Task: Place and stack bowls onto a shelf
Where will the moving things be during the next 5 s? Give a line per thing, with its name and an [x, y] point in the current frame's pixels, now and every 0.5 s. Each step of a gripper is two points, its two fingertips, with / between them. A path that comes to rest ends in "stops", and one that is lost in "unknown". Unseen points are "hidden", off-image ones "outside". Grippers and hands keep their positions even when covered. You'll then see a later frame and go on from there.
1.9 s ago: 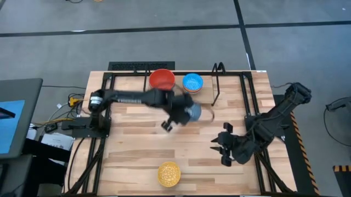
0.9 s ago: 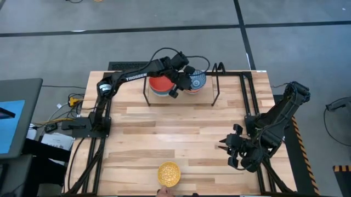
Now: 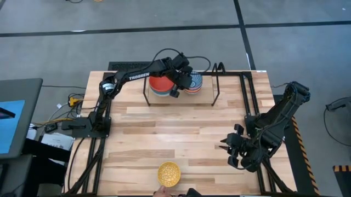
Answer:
robot's left gripper: [190, 87]/[189, 88] [190, 84]/[189, 88] [188, 90]/[185, 98] [170, 147]/[165, 154] [167, 167]/[162, 174] [166, 172]/[162, 179] [164, 173]/[160, 180] [163, 174]/[158, 182] [162, 175]/[157, 183] [137, 169]/[133, 177] [143, 171]/[140, 176]
robot's right gripper: [219, 146]/[220, 140] [219, 146]/[221, 141] [215, 137]/[217, 133] [194, 154]/[194, 149] [184, 176]/[181, 172] [185, 173]/[181, 170] [181, 174]/[177, 172] [179, 174]/[175, 172] stops

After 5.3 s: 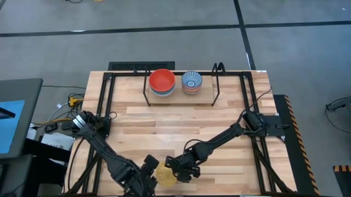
yellow patterned bowl: [166, 175] [173, 166] [183, 160] [186, 160] [189, 162] [191, 165] [192, 169] [191, 167] [194, 169] [196, 171] [198, 172]
robot's left gripper: [151, 176]/[147, 181] [160, 176]/[157, 181] [169, 168]/[165, 173] [181, 170]/[177, 174] [180, 164]/[177, 167] [185, 165]/[182, 168] [183, 170]/[182, 171] [183, 169]/[183, 169] [183, 160]/[183, 160] [184, 158]/[184, 158] [182, 154]/[182, 154]
robot's right gripper: [178, 175]/[174, 174] [178, 171]/[177, 171] [193, 166]/[192, 165] [197, 168]/[195, 167] [199, 168]/[198, 167] [203, 171]/[201, 170] [204, 172]/[203, 172] [206, 172]/[201, 170] [212, 173]/[207, 167] [209, 170]/[204, 166] [202, 162]/[200, 158]

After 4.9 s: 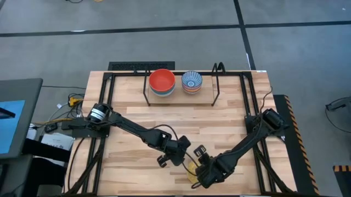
yellow patterned bowl: [197, 172] [198, 171] [199, 171] [195, 152] [192, 108] [192, 80] stops
robot's left gripper: [182, 156]/[182, 156] [174, 149]/[174, 149] [163, 143]/[163, 143] [157, 141]/[157, 141] [158, 137]/[159, 141] [159, 134]/[160, 138] [159, 134]/[160, 138] [161, 135]/[162, 139] [168, 138]/[168, 142] [164, 126]/[164, 127] [149, 121]/[149, 121]
robot's right gripper: [203, 164]/[201, 161] [201, 160]/[200, 156] [200, 160]/[199, 156] [197, 152]/[197, 151] [192, 95]/[193, 94] [198, 74]/[199, 73] [198, 74]/[200, 73] [196, 70]/[200, 66] [203, 102]/[203, 99] [211, 125]/[211, 123] [224, 122]/[224, 121]

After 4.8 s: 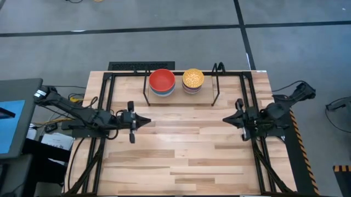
robot's left gripper: [152, 120]/[152, 120] [147, 122]/[147, 122] [142, 119]/[142, 119] [138, 118]/[138, 118] [138, 118]/[138, 118] [137, 116]/[137, 116] [139, 118]/[139, 118] stops

